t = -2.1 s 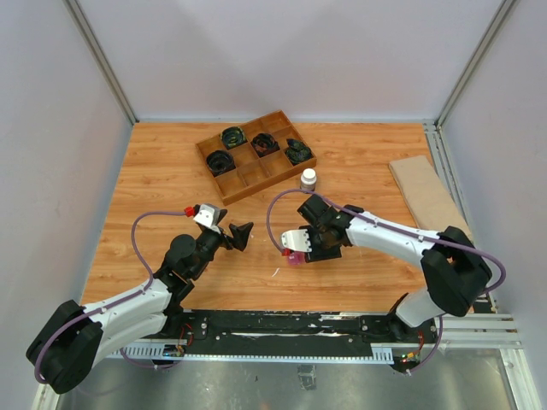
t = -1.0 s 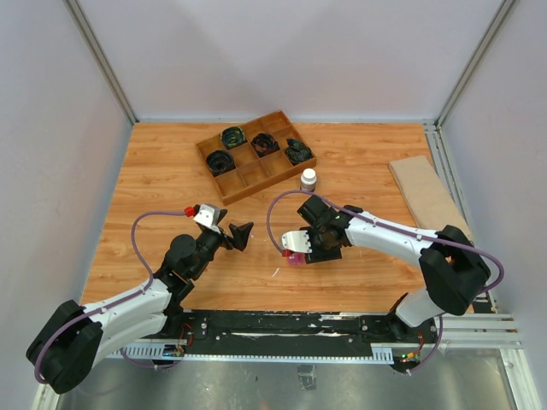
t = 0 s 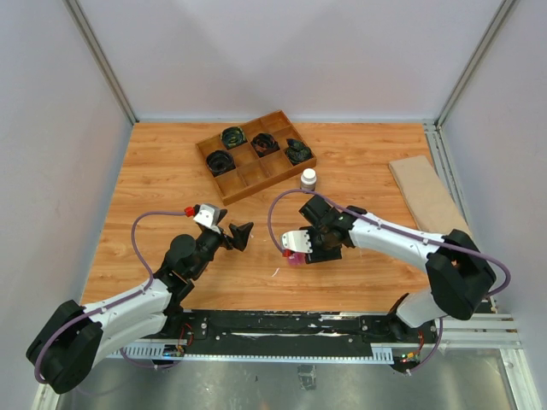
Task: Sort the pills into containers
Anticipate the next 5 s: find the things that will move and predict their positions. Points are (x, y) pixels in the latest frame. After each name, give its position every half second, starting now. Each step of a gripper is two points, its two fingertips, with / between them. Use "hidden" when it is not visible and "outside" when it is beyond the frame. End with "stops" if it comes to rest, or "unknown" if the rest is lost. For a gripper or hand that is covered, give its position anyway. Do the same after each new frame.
robot's left gripper: (227, 210)/(252, 221) (227, 210)/(252, 221) (227, 210)/(252, 221) (227, 210)/(252, 221) (227, 210)/(252, 221) (227, 210)/(252, 221) (227, 211)/(253, 222) (234, 220)/(254, 229) (222, 233)/(242, 226) (212, 230)/(232, 221) (210, 235)/(227, 229)
robot's right gripper: (327, 255)/(324, 239) (327, 258)/(323, 242) (326, 258)/(322, 242) (326, 258)/(322, 242) (327, 257)/(323, 241) (327, 257)/(323, 241) (325, 259)/(321, 243) (316, 237)/(317, 219) (305, 231)/(306, 214) stops

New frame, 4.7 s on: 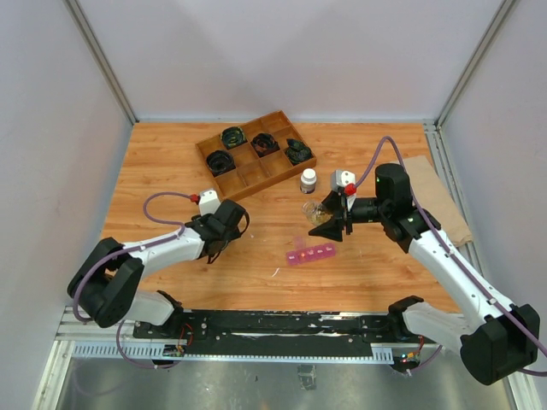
clear pill bottle: (317, 213) (317, 214) (317, 215) (324, 219) (326, 222) (323, 223) stops
clear bottle cap: hidden hidden hidden (270, 208) (283, 211) (295, 215) (300, 217) (305, 219) (308, 219) stops
robot's left gripper: (211, 236)/(230, 228) (212, 235)/(226, 230) (215, 234)/(227, 230) (256, 209)/(264, 211) (287, 213)/(287, 218) (295, 213)/(296, 217) (303, 217)/(304, 220) (305, 219)/(307, 222) (308, 216)/(313, 219) (309, 217)/(314, 221) (313, 215)/(316, 226)
robot's right gripper: (309, 231)/(310, 213) (309, 230)/(310, 213) (309, 231)/(310, 214) (318, 237)/(318, 219) (322, 236)/(323, 218) (317, 241)/(317, 222) (315, 242)/(315, 223) (315, 240)/(316, 222) (318, 236)/(320, 218) (317, 239)/(319, 221) (316, 244)/(317, 228)

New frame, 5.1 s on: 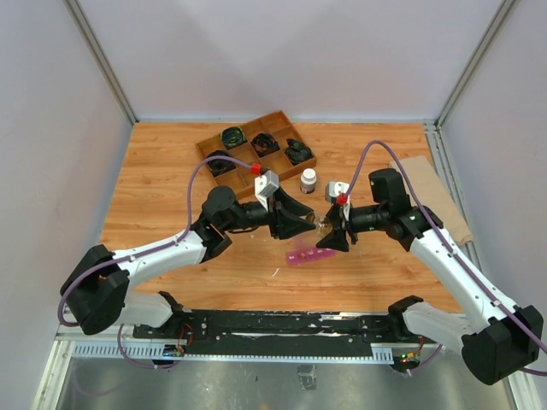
robot's left gripper: (314, 214)/(316, 226) (306, 206)/(314, 227) (285, 219)/(293, 244) (287, 208)/(295, 212) (298, 204)/(316, 205) (306, 206)/(320, 209) (312, 209)/(321, 212) (311, 214)/(317, 225) (313, 214)/(317, 229) (300, 203)/(310, 234) (279, 214)/(287, 222)
robot's right gripper: (315, 244)/(316, 227) (312, 241)/(312, 223) (313, 241)/(313, 223) (318, 233)/(320, 214) (318, 233)/(320, 214) (318, 232)/(320, 214) (318, 233)/(320, 214) (316, 240)/(316, 222) stops

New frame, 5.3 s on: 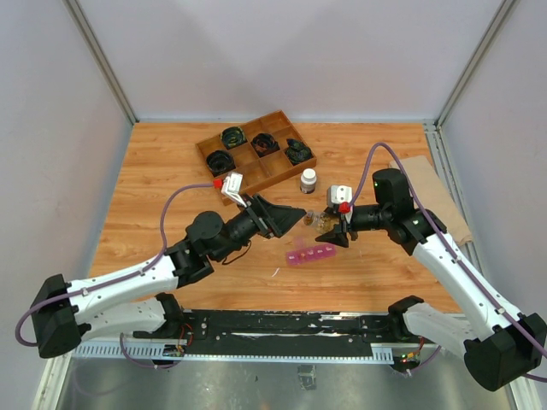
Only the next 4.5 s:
robot's left gripper: (292, 208)/(304, 209) (304, 213)/(316, 214) (310, 215)/(318, 216) (310, 218)/(315, 227) (314, 212)/(319, 235) (290, 207)/(298, 232) (295, 200)/(308, 207) (301, 205)/(319, 210) (307, 208)/(320, 212) (310, 213)/(321, 217)

